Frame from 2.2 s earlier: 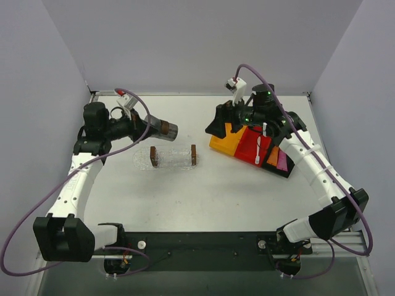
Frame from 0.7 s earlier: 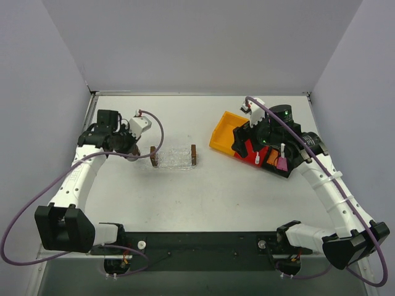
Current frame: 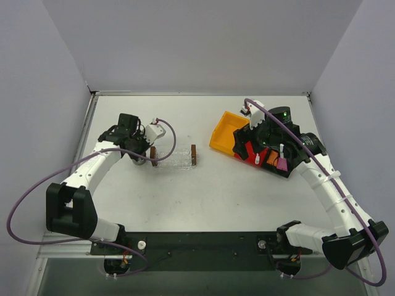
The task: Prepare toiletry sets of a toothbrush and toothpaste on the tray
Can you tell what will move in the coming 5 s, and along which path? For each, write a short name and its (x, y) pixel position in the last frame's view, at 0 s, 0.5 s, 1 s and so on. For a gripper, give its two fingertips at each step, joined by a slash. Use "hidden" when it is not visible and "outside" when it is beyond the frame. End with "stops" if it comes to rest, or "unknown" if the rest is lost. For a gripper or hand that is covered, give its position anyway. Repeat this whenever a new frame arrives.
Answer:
robot's left gripper: (142, 154)/(142, 154) (144, 154)/(144, 154) (144, 156)/(144, 156) (144, 156)/(144, 156) (145, 156)/(145, 156) (143, 154)/(145, 157) (141, 148)/(146, 154) (138, 141)/(146, 150) (130, 139)/(146, 154) (128, 142)/(146, 156) (131, 145)/(149, 158)
robot's right gripper: (234, 149)/(251, 136) (234, 149)/(251, 136) (234, 150)/(252, 137) (235, 151)/(252, 138) (235, 150)/(252, 137) (235, 150)/(252, 137) (236, 150)/(254, 137) (242, 149)/(261, 137) (254, 150)/(275, 141) (266, 151)/(288, 144) (270, 150)/(292, 145)

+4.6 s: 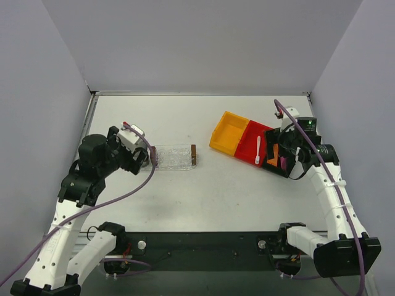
pink toothpaste tube: (283, 157) (283, 157) (283, 157) (283, 157) (283, 157) (284, 158) (284, 158) (285, 154) (285, 147) (285, 140) (261, 141)
robot's left gripper: (128, 142)/(146, 156) (131, 145)/(149, 158) (133, 145)/(151, 158) (135, 147)/(152, 160) (134, 147)/(151, 160) (134, 146)/(151, 160) (134, 147)/(151, 160) (134, 147)/(151, 161) (134, 147)/(151, 161) (138, 147)/(154, 162) (152, 135)/(166, 153)
robot's right gripper: (267, 150)/(289, 144) (270, 151)/(293, 146) (276, 158)/(297, 153) (277, 157)/(291, 153) (282, 156)/(294, 153) (281, 158)/(292, 156) (282, 160)/(290, 158) (284, 160)/(289, 159) (285, 156)/(289, 156) (287, 148)/(291, 147) (261, 142)/(264, 141)

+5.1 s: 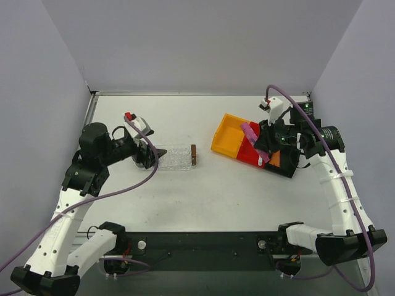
pink toothpaste tube: (255, 142) (235, 147) (221, 154) (217, 156) (214, 159) (213, 162) (211, 161) (200, 152) (192, 141) stops
robot's left gripper: (154, 132)/(167, 150) (173, 126)/(183, 150) (181, 133)/(187, 158) (190, 138)/(191, 162) (198, 138)/(196, 160) (200, 144)/(199, 153) (196, 149)/(195, 157) (180, 145)/(182, 154) (175, 143)/(180, 151) (181, 146)/(186, 154) (184, 148)/(188, 155)
robot's right gripper: (255, 145)/(258, 143) (235, 150)/(238, 148) (221, 158)/(222, 155) (212, 158)/(213, 155) (210, 161)/(211, 158) (210, 163)/(211, 161) (210, 165)/(212, 160) (217, 159)/(222, 150) (219, 154)/(225, 144) (213, 141)/(219, 130) (202, 141)/(207, 134)

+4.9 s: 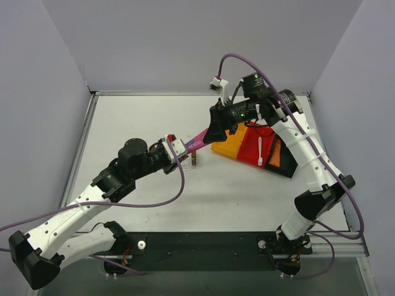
pink toothpaste tube: (195, 142) (195, 143) (197, 143) (200, 139) (200, 140) (198, 150) (196, 157) (195, 161) (194, 162) (192, 164) (190, 163)
robot's left gripper: (184, 147)/(188, 155) (183, 148)/(188, 156) (185, 150)/(189, 159) (181, 147)/(190, 165) (176, 146)/(185, 165) (187, 144)/(193, 164) (193, 143)/(196, 160) (198, 150)/(199, 162) (200, 156)/(200, 163) (200, 157)/(200, 162) (194, 159)/(195, 162)
robot's right gripper: (203, 141)/(209, 133) (201, 141)/(202, 139) (203, 142)/(204, 141) (206, 138)/(208, 136) (204, 139)/(205, 137) (201, 151)/(202, 149) (202, 155)/(203, 152) (201, 158)/(202, 155) (200, 160)/(201, 157) (200, 159)/(200, 157) (200, 160)/(202, 151)

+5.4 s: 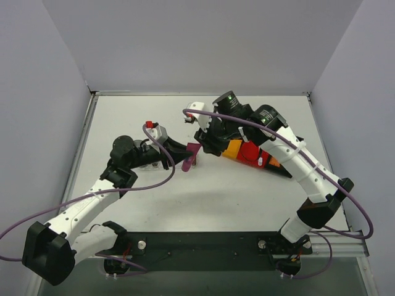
pink toothpaste tube: (191, 157) (187, 145) (183, 136) (180, 130) (180, 132) (182, 134) (184, 138) (185, 141) (182, 141) (178, 140) (178, 141)
robot's left gripper: (192, 149)/(193, 152) (188, 135)/(189, 137) (183, 122)/(183, 124) (179, 123)/(179, 126) (177, 124)/(177, 126) (181, 124)/(183, 134) (183, 127)/(183, 131) (183, 131)/(183, 133) (178, 130)/(178, 132) (175, 133)/(176, 134) (177, 134)/(178, 135)
robot's right gripper: (205, 151)/(208, 142) (203, 147)/(207, 138) (189, 151)/(193, 138) (182, 150)/(184, 143) (181, 150)/(183, 143) (188, 152)/(190, 145) (190, 156)/(192, 149) (192, 158)/(193, 150) (204, 149)/(208, 138) (220, 149)/(226, 138) (225, 152)/(231, 141)

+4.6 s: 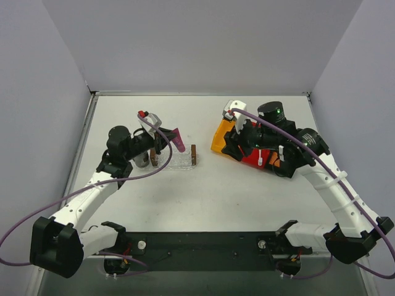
pink toothpaste tube: (177, 140) (179, 142) (180, 142) (180, 140) (181, 141) (182, 141) (182, 142) (183, 144) (183, 146) stops
robot's left gripper: (175, 132)/(176, 133) (177, 134)/(178, 135) (179, 134)/(179, 135) (179, 132)/(180, 133) (181, 132)/(181, 133) (182, 134)/(182, 134) (182, 135)/(183, 136) (183, 137)/(184, 137) stops
robot's right gripper: (222, 150)/(228, 139) (225, 151)/(232, 141) (226, 152)/(233, 141) (227, 152)/(233, 142) (227, 152)/(234, 142) stops

